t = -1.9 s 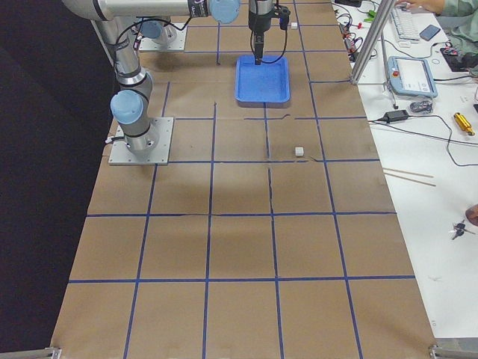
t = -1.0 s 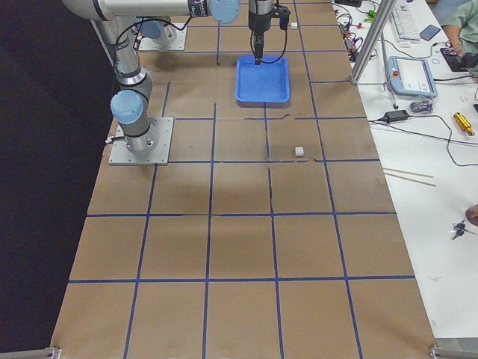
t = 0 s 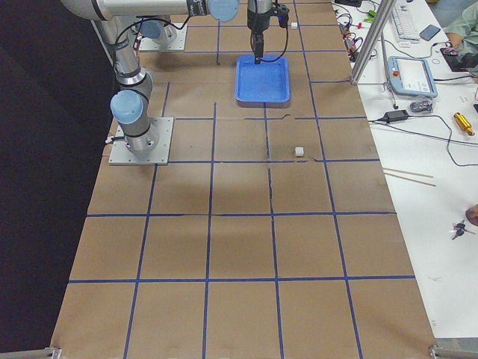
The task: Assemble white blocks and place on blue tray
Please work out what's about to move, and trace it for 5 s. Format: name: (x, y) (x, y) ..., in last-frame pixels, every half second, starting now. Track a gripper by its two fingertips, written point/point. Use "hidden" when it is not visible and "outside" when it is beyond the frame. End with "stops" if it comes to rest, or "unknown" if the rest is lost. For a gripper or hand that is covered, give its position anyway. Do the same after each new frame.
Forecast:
robot's left gripper: outside/(262, 0) outside/(262, 0) outside/(261, 1) outside/(256, 3) outside/(255, 2) outside (282, 1)/(267, 2) (286, 8)/(271, 10) (291, 13)/(276, 14) (298, 18)/(284, 19) (300, 25)/(285, 26)
robot's right gripper: (254, 51)/(259, 65) (250, 60)/(267, 70) (258, 84)/(281, 89) (267, 103)/(291, 105) (285, 116)/(310, 116) (291, 132)/(313, 132) (292, 144)/(313, 144) (291, 150)/(311, 149) (286, 152)/(306, 151) (284, 153)/(304, 152) (286, 154)/(304, 154)

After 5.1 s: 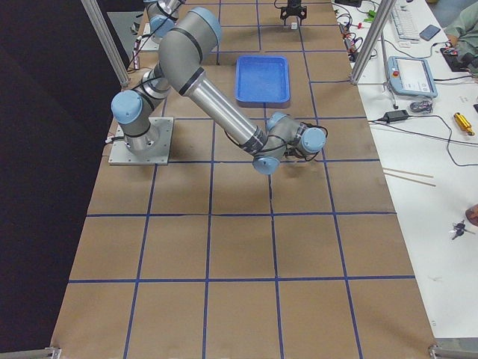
white block: (294, 25) (293, 25) (288, 32) (281, 42) (274, 52) (266, 66) hidden hidden hidden hidden hidden
robot's left gripper: (299, 27)/(285, 27) (296, 28)/(287, 28) (295, 26)/(290, 26) (293, 41)/(287, 41) (278, 56)/(271, 55) (267, 67)/(261, 67) (264, 77)/(258, 77) (261, 80)/(254, 80) (268, 74)/(253, 75) (270, 48)/(253, 49) (266, 22)/(249, 26)
robot's right gripper: (286, 154)/(304, 154) (289, 154)/(303, 154) (293, 154)/(301, 154) (296, 154)/(304, 154) (299, 149)/(307, 148) (295, 135)/(303, 135) (283, 120)/(290, 119) (274, 108)/(282, 108) (272, 101)/(280, 101) (268, 97)/(275, 97) (263, 86)/(270, 86)

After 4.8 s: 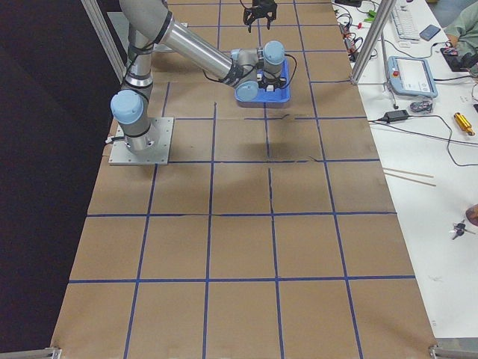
white block: (270, 88) (263, 85) (259, 84) stops
robot's left gripper: (267, 31)/(250, 34) (265, 12)/(251, 19) outside/(256, 6) outside/(258, 3) stops
robot's right gripper: (266, 90)/(273, 90) (258, 84)/(265, 84) (256, 86)/(263, 86) (254, 86)/(261, 86) (254, 85)/(261, 85) (255, 84)/(261, 84) (255, 84)/(261, 84) (255, 84)/(261, 84) (254, 84)/(261, 84) (251, 81)/(264, 82) (251, 80)/(268, 81)

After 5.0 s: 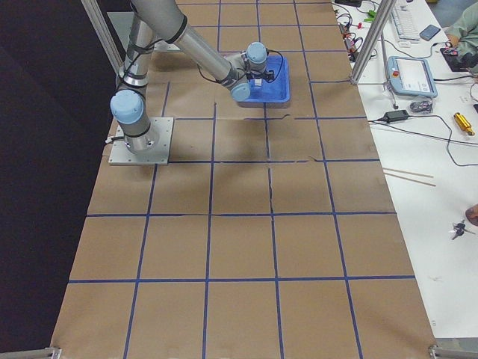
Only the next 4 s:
robot's right gripper: (251, 80)/(268, 81) (254, 81)/(271, 82) (256, 79)/(274, 81) (264, 79)/(282, 82) (266, 76)/(283, 82) (266, 74)/(277, 87) (265, 69)/(271, 84) (265, 58)/(268, 73) (261, 51)/(264, 65)

